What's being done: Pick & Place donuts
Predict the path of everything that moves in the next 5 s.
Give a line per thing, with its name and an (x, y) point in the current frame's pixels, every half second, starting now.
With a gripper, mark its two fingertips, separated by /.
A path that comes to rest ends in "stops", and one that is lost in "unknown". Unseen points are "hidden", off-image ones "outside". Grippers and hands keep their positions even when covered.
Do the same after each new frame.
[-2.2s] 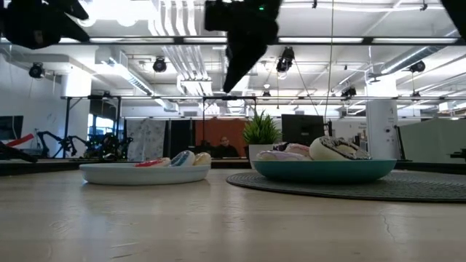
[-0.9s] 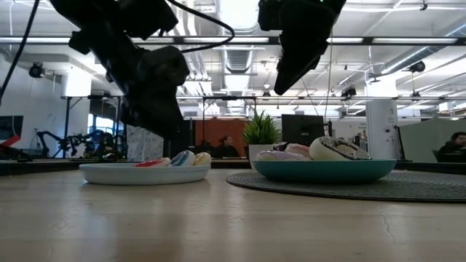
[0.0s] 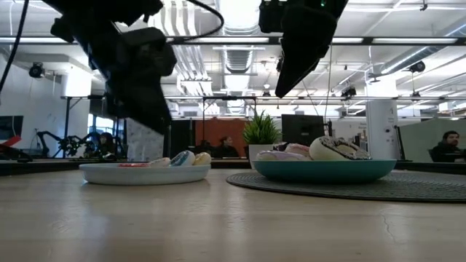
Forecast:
white plate: (145, 173) (144, 173) (132, 173) (101, 174) (96, 174) (95, 174) (96, 173) (96, 172) (96, 172) (98, 172) (107, 172)
red-iced donut: (135, 168) (133, 168) (117, 169) (87, 169) (80, 169) (79, 166) (80, 163) (78, 166) (79, 167) (82, 167) (90, 167)
blue-iced donut: (182, 161) (180, 161) (167, 163) (133, 162) (124, 161) (120, 161) (117, 160) (114, 160) (114, 160) (117, 160) (133, 160)
yellow donut: (200, 162) (199, 161) (187, 161) (157, 160) (151, 161) (147, 161) (143, 161) (140, 161) (140, 161) (143, 161) (156, 161)
white sprinkled donut: (159, 164) (158, 164) (147, 165) (116, 167) (109, 167) (106, 167) (104, 167) (103, 167) (103, 167) (105, 167) (116, 167)
robot's left gripper: (165, 132)/(170, 125) (186, 143)/(192, 139) (174, 160)/(179, 156) (145, 155)/(150, 151) (116, 139)/(118, 134) (74, 151)/(73, 147) (63, 170)/(64, 169) (102, 155)/(105, 149) (69, 122)/(72, 119) (74, 100)/(78, 96) (75, 95)/(78, 91)
robot's right gripper: (278, 97)/(279, 98) (282, 107)/(282, 108) (282, 107)/(282, 108) (283, 110)/(284, 110) (285, 112)/(286, 113) (288, 119)/(289, 119) (282, 115)/(282, 116) (216, 116)/(222, 123) (171, 135)/(184, 146) (156, 159)/(169, 166) (164, 173)/(173, 177)

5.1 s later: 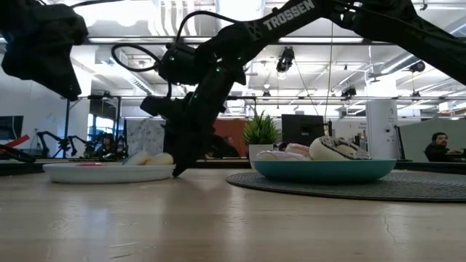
white plate: (109, 172) (121, 175) (121, 175) (122, 175) (124, 175) (118, 172) (114, 172) (111, 176) stops
red-iced donut: (92, 167) (106, 169) (106, 169) (90, 169) (90, 169) (82, 168) (76, 169) stops
blue-iced donut: (136, 160) (163, 162) (163, 162) (165, 162) (166, 162) (162, 155) (160, 154) (158, 161) stops
yellow donut: (159, 162) (182, 162) (182, 162) (183, 162) (185, 162) (181, 154) (179, 153) (178, 162) stops
white sprinkled donut: (118, 167) (131, 164) (131, 164) (131, 164) (132, 164) (124, 160) (119, 160) (120, 166) stops
robot's left gripper: (75, 96)/(79, 92) (100, 119)/(101, 113) (112, 152)/(113, 150) (96, 156)/(98, 155) (137, 113)/(140, 109) (136, 123)/(139, 119) (118, 130)/(121, 127) (74, 136)/(78, 133) (50, 161)/(56, 157) (63, 159)/(76, 149) (72, 165)/(81, 159)
robot's right gripper: (166, 174)/(173, 177) (173, 176)/(174, 176) (173, 176)/(174, 176) (174, 176)/(174, 176) (175, 176)/(176, 176) (170, 173)/(170, 173) (163, 158)/(170, 162) (163, 110)/(170, 116) (185, 125)/(193, 131) (190, 123)/(202, 131) (193, 121)/(205, 130)

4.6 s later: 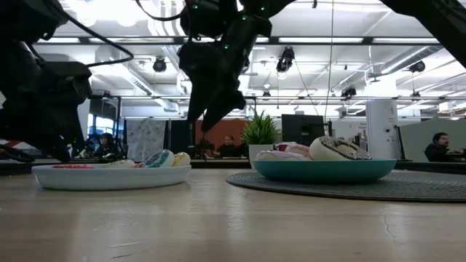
blue-iced donut: (158, 161) (158, 161) (158, 161) (158, 161) (158, 161) (148, 161) (151, 162) (154, 161) (149, 160) (153, 161) (154, 161)
white sprinkled donut: (120, 166) (120, 166) (122, 166) (124, 166) (126, 166) (125, 166) (127, 166) (130, 165) stops
robot's left gripper: (68, 157)/(81, 146) (74, 166)/(81, 162) (84, 171)/(84, 171) (86, 170)/(86, 170) (87, 170)/(87, 170) (89, 169)/(89, 169) stops
robot's right gripper: (191, 122)/(202, 131) (193, 121)/(204, 130) (184, 118)/(188, 124) (169, 117)/(169, 117) (170, 146)/(170, 146) (165, 154)/(165, 154) (160, 151)/(161, 152) (158, 144)/(165, 152) (162, 150)/(164, 151) (161, 146)/(159, 142) (152, 147)/(145, 140)

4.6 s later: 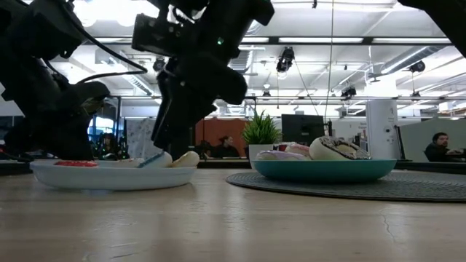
blue-iced donut: (154, 162) (154, 161) (154, 160) (156, 161) (151, 153) (135, 134) (121, 125) (113, 155) (113, 168) stops
robot's right gripper: (160, 146)/(156, 141) (151, 148)/(144, 140) (164, 168)/(155, 159) (161, 164)/(152, 154) (163, 173)/(155, 165) (161, 169)/(159, 167) (116, 116)/(116, 116) (110, 152)/(110, 150) (114, 151)/(115, 147) (179, 148)/(177, 144) (187, 167)/(182, 159)

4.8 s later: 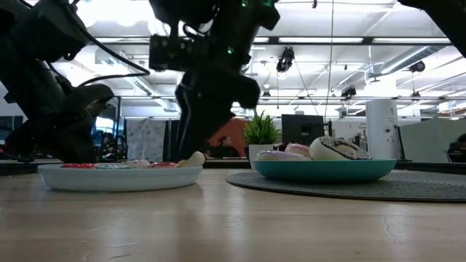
yellow donut: (190, 162) (181, 157) (172, 153) (163, 149) (161, 161) (163, 169) (167, 170) stops
robot's left gripper: (94, 170)/(94, 170) (94, 170)/(94, 170) (94, 170)/(94, 170) (94, 170)/(94, 170) (94, 170)/(94, 170) (98, 166)/(101, 163) (82, 145)/(93, 138) (137, 36)/(136, 17) outside (116, 26)/(106, 6) (104, 34)/(91, 9)
robot's right gripper: (183, 155)/(179, 150) (187, 171)/(184, 165) (177, 158)/(177, 158) (156, 144)/(156, 144) (151, 154)/(152, 154) (149, 147)/(153, 146) (178, 105)/(181, 106) (283, 37)/(286, 50) outside/(333, 11) (369, 23)/(359, 47) (354, 16)/(344, 44)

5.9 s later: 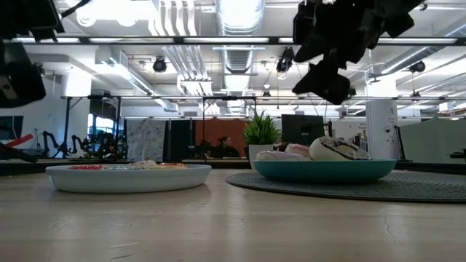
white plate: (128, 178) (128, 178) (136, 176) stops
red-iced donut: (87, 171) (87, 171) (98, 170) (103, 170) stops
robot's left gripper: outside (15, 145)/outside (102, 182)/(101, 167) (133, 94)/(130, 64) (172, 41)/(167, 18) (140, 52)/(132, 32) (124, 42)/(111, 23) (119, 42)/(107, 21) (117, 65)/(106, 56) (117, 78)/(107, 68) (117, 79)/(107, 68)
robot's right gripper: (296, 67)/(295, 94) (306, 62)/(302, 89) (309, 63)/(303, 88) (330, 44)/(317, 73) (378, 30)/(363, 60) (377, 46)/(364, 72) (381, 72)/(369, 95) (383, 77)/(371, 100) stops

